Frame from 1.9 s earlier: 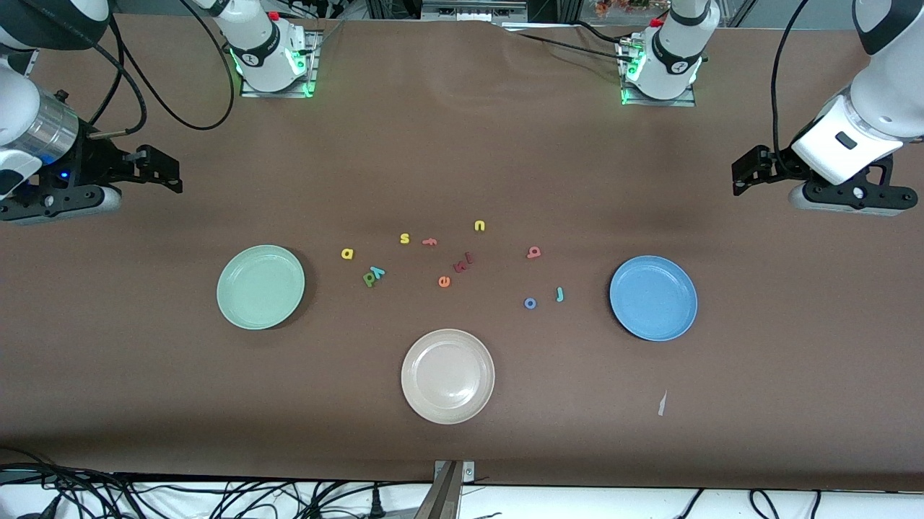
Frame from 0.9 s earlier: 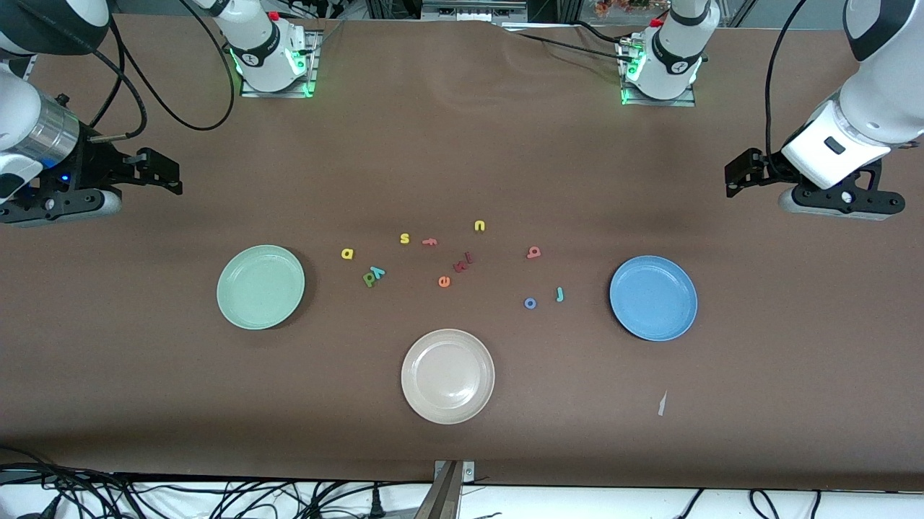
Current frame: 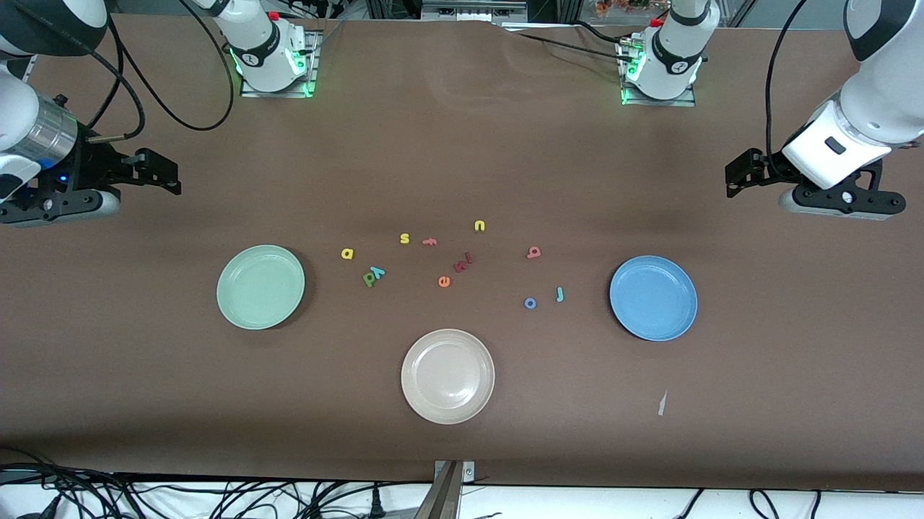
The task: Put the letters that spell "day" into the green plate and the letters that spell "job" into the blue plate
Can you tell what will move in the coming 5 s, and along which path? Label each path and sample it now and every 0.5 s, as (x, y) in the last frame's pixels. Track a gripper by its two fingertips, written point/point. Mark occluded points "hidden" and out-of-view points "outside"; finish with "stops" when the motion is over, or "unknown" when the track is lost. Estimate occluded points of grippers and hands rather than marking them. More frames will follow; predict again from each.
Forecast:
robot's left gripper: (730, 192)/(787, 197) (730, 192)/(787, 197) (730, 192)/(787, 197) (730, 192)/(787, 197) (730, 192)/(787, 197) (730, 192)/(787, 197) (730, 192)/(787, 197) (730, 192)/(787, 197) (730, 192)/(787, 197) (721, 189)/(776, 195) (657, 194)/(706, 206)

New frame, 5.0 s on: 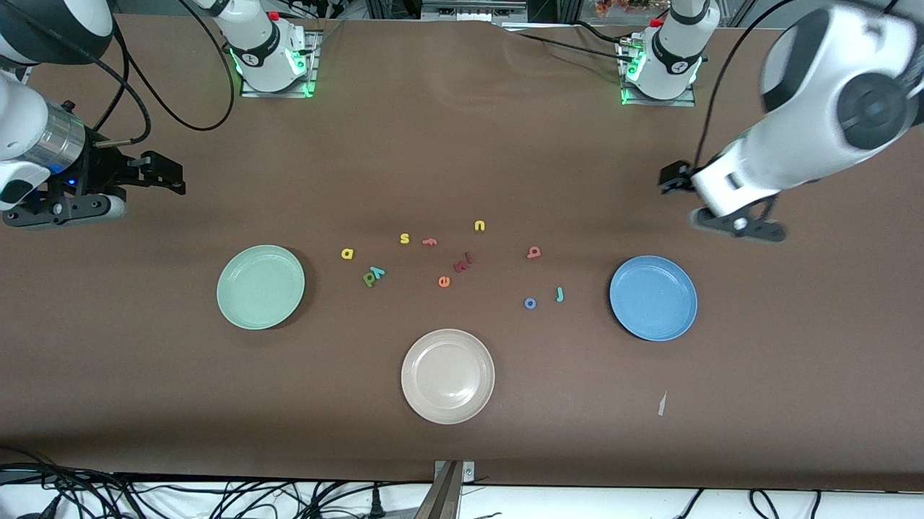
teal letter j: (559, 294) (559, 294) (559, 294) hidden hidden hidden hidden hidden hidden (650, 303) (650, 303)
robot's left gripper: (666, 190)/(716, 201) (606, 265)/(648, 276) (575, 296)/(614, 304) (545, 297)/(580, 301) (548, 295)/(567, 297) (560, 296)/(566, 296) (625, 304)/(632, 305) (652, 299)/(669, 301) (604, 297)/(644, 299) (530, 300)/(569, 298) (514, 302)/(543, 302)
robot's right gripper: (128, 197)/(182, 190) (146, 200)/(199, 192) (208, 233)/(257, 222) (252, 261)/(296, 254) (305, 248)/(345, 249) (320, 249)/(357, 252) (328, 253)/(357, 254) (332, 254)/(358, 254) (339, 256)/(353, 256) (333, 256)/(344, 255) (264, 266)/(277, 263)

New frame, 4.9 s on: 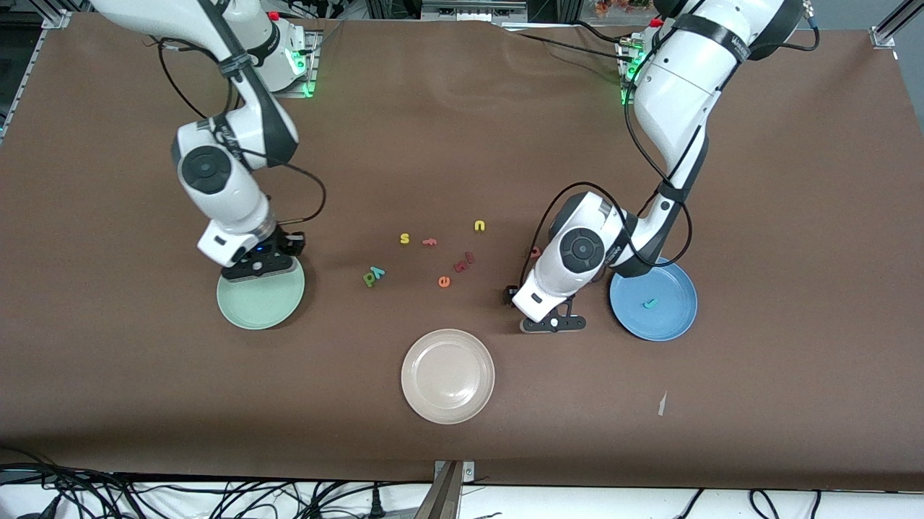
robot's left gripper: (513, 303)/(546, 302) (518, 301)/(538, 301) (538, 306)/(550, 306) (612, 289)/(625, 289) (622, 285)/(644, 286) (580, 271)/(620, 270) (535, 259)/(573, 252) (519, 253)/(554, 245) (516, 250)/(541, 244) (519, 253)/(537, 248) (521, 254)/(537, 250)
robot's right gripper: (279, 263)/(291, 261) (256, 271)/(283, 266) (321, 269)/(347, 268) (355, 276)/(380, 277) (354, 280)/(378, 281) (357, 283)/(378, 284) (360, 284)/(373, 285) (359, 286)/(370, 286) (356, 287)/(367, 287) (368, 281)/(379, 282) (372, 281)/(376, 281)

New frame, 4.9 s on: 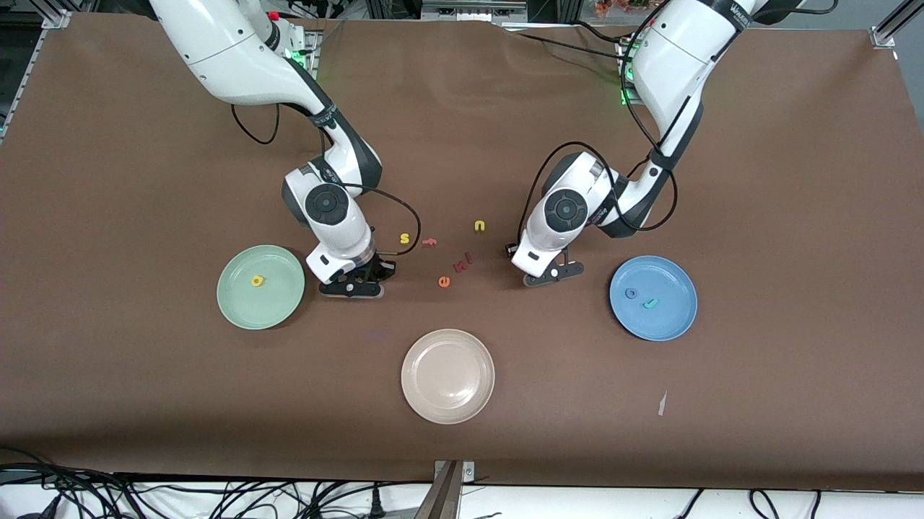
teal letter y: hidden hidden (387, 267) (387, 267) (387, 267) (387, 267) (387, 267) (387, 267) (387, 267) (335, 273) (286, 282)
red letter b: hidden hidden hidden (651, 298) (668, 315) stops
robot's left gripper: (520, 254)/(537, 250) (528, 257)/(537, 254) (548, 267)/(558, 265) (609, 282)/(620, 282) (660, 289)/(691, 297) (690, 262)/(740, 275) (735, 238)/(793, 249) (751, 179)/(809, 186) (735, 175)/(793, 183) stops
robot's right gripper: (371, 281)/(377, 281) (372, 281)/(375, 282) (325, 282)/(329, 282) (252, 285)/(258, 284) (299, 273)/(325, 272) (367, 258)/(391, 261) (375, 264)/(398, 268) (380, 265)/(400, 268) (382, 267)/(397, 269) (341, 275)/(357, 276) (257, 270)/(275, 268)

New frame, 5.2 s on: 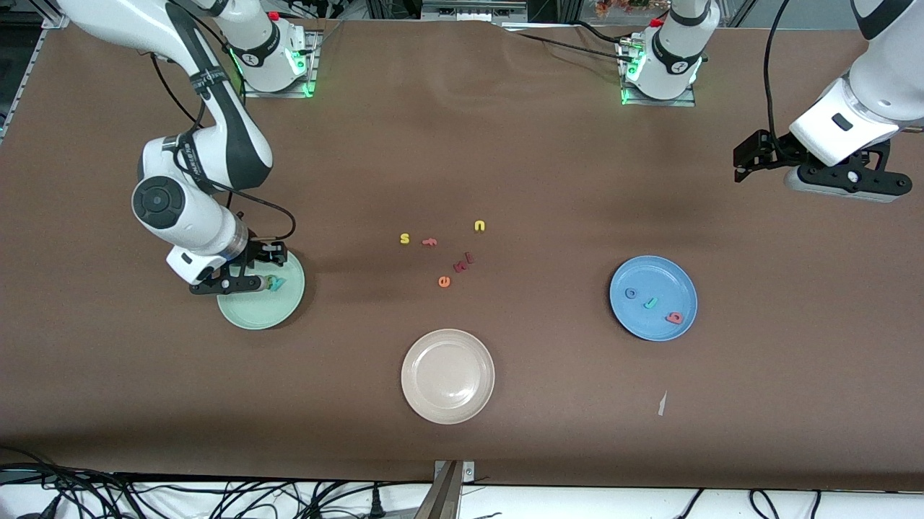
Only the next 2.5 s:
robot's right gripper: (253, 264)/(279, 262) (211, 237)/(257, 235) (161, 211)/(214, 211) (155, 211)/(209, 211) (148, 207)/(204, 206) (148, 206)/(204, 205)

